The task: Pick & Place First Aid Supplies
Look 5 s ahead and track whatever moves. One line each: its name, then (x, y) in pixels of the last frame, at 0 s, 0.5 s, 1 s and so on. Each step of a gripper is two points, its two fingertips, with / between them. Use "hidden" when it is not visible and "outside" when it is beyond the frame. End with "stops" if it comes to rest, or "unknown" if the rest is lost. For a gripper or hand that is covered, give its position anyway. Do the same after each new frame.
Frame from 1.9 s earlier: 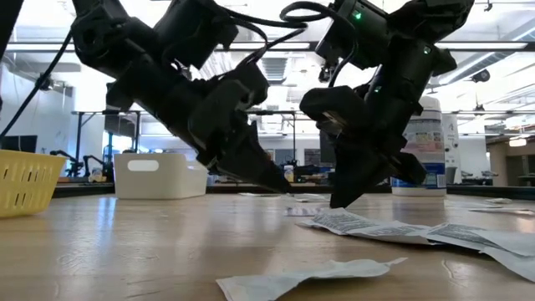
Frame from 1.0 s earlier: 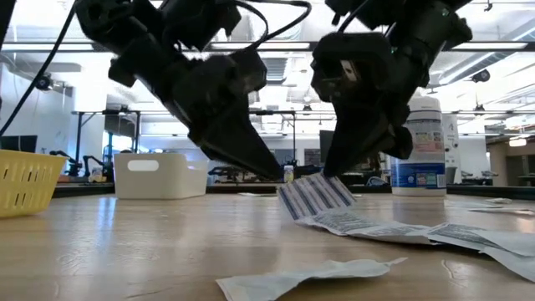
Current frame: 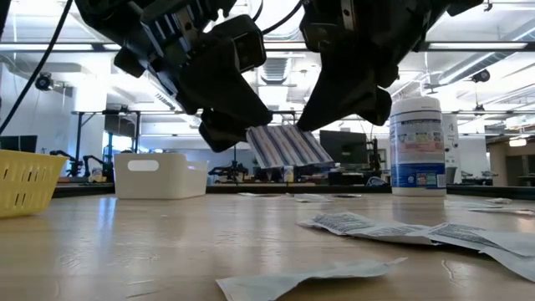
striped bandage packet: (288, 146) (283, 150) (280, 152) (247, 134) (215, 117) (192, 125) (176, 150) hidden hidden hidden hidden
robot's left gripper: (270, 138)/(266, 119) (268, 135)/(268, 135) (265, 138)/(265, 138) (229, 133)/(229, 133) (205, 101)/(205, 101) (182, 114)/(182, 114) (173, 144)/(173, 144) (171, 150)/(172, 149) (176, 136)/(181, 135) (208, 103)/(208, 98) (208, 79)/(203, 72)
robot's right gripper: (303, 129)/(303, 129) (298, 124)/(298, 124) (300, 124)/(302, 129) (319, 100)/(323, 112) (340, 118)/(342, 124) (341, 123)/(343, 128) (341, 124)/(343, 128) (341, 124)/(342, 128) (341, 124)/(343, 128) (344, 114)/(345, 118) (335, 118)/(335, 124)

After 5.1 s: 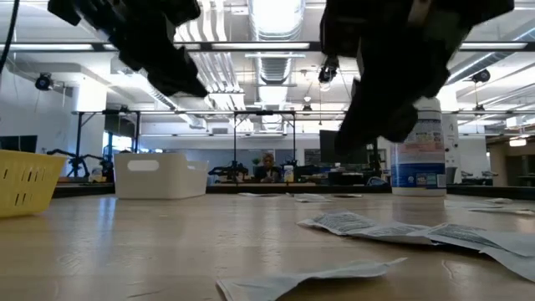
white printed packet: (341, 222) (330, 221) (293, 214) (275, 212) stops
robot's left gripper: (203, 92)/(199, 84) (205, 132)/(201, 127) (230, 136)/(227, 131) (253, 181)/(252, 180) (247, 208)/(248, 209) (237, 217)/(240, 216) (237, 218)/(240, 216) (247, 189)/(248, 186) (257, 188)/(255, 185) (252, 215)/(251, 214) (255, 214)/(254, 213)
robot's right gripper: (339, 144)/(339, 148) (343, 215)/(343, 215) (302, 215)/(302, 215) (280, 210)/(281, 210) (277, 207)/(277, 207) (285, 172)/(285, 172) (297, 180)/(305, 185) (289, 187)/(300, 195) (282, 183)/(295, 192) (280, 182)/(293, 192) (280, 186)/(294, 198)

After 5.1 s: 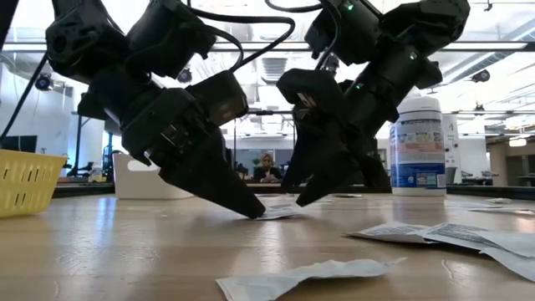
white printed packet: (275, 212) (278, 211) (280, 211) (281, 212) (286, 212) (293, 212) (299, 212) stops
robot's left gripper: (256, 213)/(255, 212) (262, 210)/(260, 209) (277, 193)/(277, 191) (273, 196)/(272, 193) (275, 232)/(274, 231) (266, 248)/(266, 247) (265, 250)/(264, 249) (267, 248)/(267, 247) (272, 242)/(273, 241) (279, 233)/(279, 232) (265, 196)/(264, 194)
robot's right gripper: (283, 189)/(297, 201) (284, 191)/(297, 200) (277, 205)/(290, 214) (283, 215)/(296, 224) (287, 217)/(299, 227) (308, 219)/(316, 228) (315, 214)/(321, 219) (307, 210)/(313, 215) (307, 210)/(311, 213) (307, 210)/(307, 211) (312, 210)/(312, 210)

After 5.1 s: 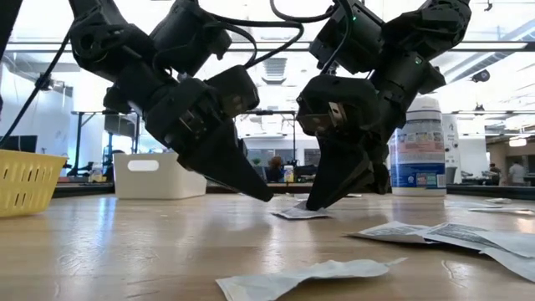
white printed packet: (302, 212) (302, 212) (323, 199) (380, 130) hidden hidden hidden hidden hidden hidden hidden
robot's left gripper: (266, 194)/(265, 191) (267, 192)/(266, 189) (261, 195)/(260, 193) (257, 174)/(255, 171) (253, 179)/(251, 177) (252, 180)/(250, 178) (252, 180)/(250, 178) (253, 179)/(251, 178) (254, 179)/(253, 178) (229, 189)/(228, 189) (203, 147)/(203, 146)
robot's right gripper: (312, 210)/(312, 210) (312, 209)/(312, 209) (328, 195)/(328, 195) (411, 112)/(411, 112) outside outside outside outside (528, 74)/(531, 88) (404, 114)/(407, 120) (343, 127)/(347, 131)

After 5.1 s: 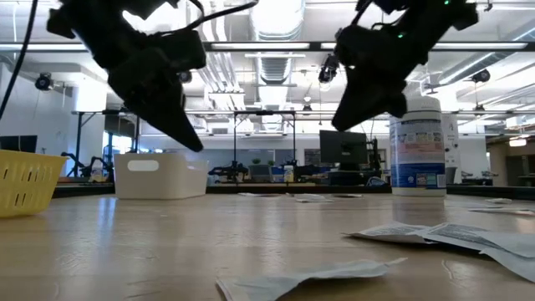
white printed packet: (312, 198) (312, 198) (312, 198) (290, 199) (271, 200) (261, 201) (259, 201) (258, 202) stops
robot's left gripper: (199, 146)/(199, 146) (193, 153)/(194, 152) (198, 151)/(198, 150) (202, 150)/(203, 149) (205, 149)/(206, 149) (207, 157)/(213, 152) (219, 182)/(228, 174) (228, 200)/(238, 191) (236, 201)/(246, 192) (241, 197)/(243, 194) (242, 195)/(242, 195)
robot's right gripper: (335, 126)/(338, 129) (310, 164)/(314, 165) (317, 190)/(321, 190) (306, 205)/(311, 205) (281, 216)/(285, 216) (278, 213)/(283, 213) (275, 214)/(279, 214) (274, 213)/(278, 213) (271, 212)/(276, 212) (267, 209)/(271, 209) (263, 206)/(272, 208)

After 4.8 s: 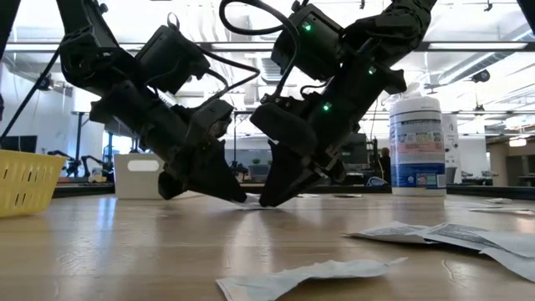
white printed packet: (254, 202) (254, 202) (257, 197) (265, 166) (263, 137) (272, 116) (278, 105) (293, 116) (376, 140) (475, 101) hidden
robot's left gripper: (242, 196)/(242, 196) (242, 196)/(242, 196) (244, 192)/(244, 192) (250, 155)/(250, 155) (248, 124)/(248, 124) (253, 118)/(253, 118) (262, 99)/(262, 99) (262, 101)/(262, 99) (260, 110)/(259, 104) (257, 116)/(255, 111) (255, 121)/(253, 116)
robot's right gripper: (266, 207)/(271, 208) (278, 186)/(288, 190) (325, 171)/(331, 174) (334, 172)/(340, 178) (298, 131)/(306, 145) (289, 117)/(296, 133) (282, 107)/(284, 112) (286, 114)/(286, 114) (389, 145)/(389, 145) (531, 85)/(531, 86) outside

